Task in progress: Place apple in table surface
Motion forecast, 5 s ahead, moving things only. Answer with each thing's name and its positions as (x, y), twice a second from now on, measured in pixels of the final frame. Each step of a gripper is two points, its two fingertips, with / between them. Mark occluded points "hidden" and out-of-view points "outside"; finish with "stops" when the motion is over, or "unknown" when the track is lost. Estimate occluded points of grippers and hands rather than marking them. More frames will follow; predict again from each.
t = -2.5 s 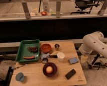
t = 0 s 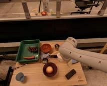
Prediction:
robot's right gripper: (69, 65)/(60, 54) (67, 64)/(56, 55) (64, 64)/(53, 56) (62, 62)/(50, 56) (60, 60)/(47, 56) (59, 58)/(46, 56) (57, 57)/(45, 55) (56, 56)/(44, 55) (55, 55)/(43, 55) (54, 54)/(42, 55) (54, 56)/(42, 56)

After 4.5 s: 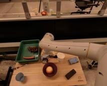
purple bowl: (50, 70) (50, 70) (50, 70) (50, 70) (50, 70) (50, 70) (50, 70) (50, 70) (50, 70) (50, 71) (49, 72)
robot's right gripper: (54, 54)/(42, 55) (54, 56)/(42, 56) (55, 60)/(43, 59) (54, 64)/(42, 62) (52, 65)/(43, 64) (54, 67)/(43, 65) (54, 67)/(43, 65) (54, 68)/(44, 66) (51, 68)/(46, 67) (49, 67)/(48, 67) (49, 66)/(48, 66)

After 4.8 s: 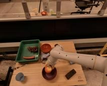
red-yellow apple: (48, 69) (48, 68) (48, 67) (46, 66) (44, 66) (42, 66) (40, 67) (38, 68) (36, 68) (33, 69) (32, 70)
robot's right gripper: (49, 67)/(48, 66) (49, 65)/(48, 65) (48, 64)/(47, 63) (45, 62)/(44, 62) (44, 63)/(43, 63) (42, 63)/(41, 63) (40, 64)/(40, 64) (38, 65)/(37, 65) (35, 66)/(34, 66) (33, 67)/(32, 67) (34, 67)/(29, 68)

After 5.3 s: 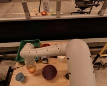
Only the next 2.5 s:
red-yellow apple: (32, 70) (31, 69) (33, 67) (33, 66) (34, 65) (34, 65)
robot's right gripper: (35, 66)/(27, 69) (37, 66)/(25, 69) (37, 66)/(25, 69) (37, 66)/(25, 69) (37, 66)/(24, 70) (35, 65)/(23, 70)

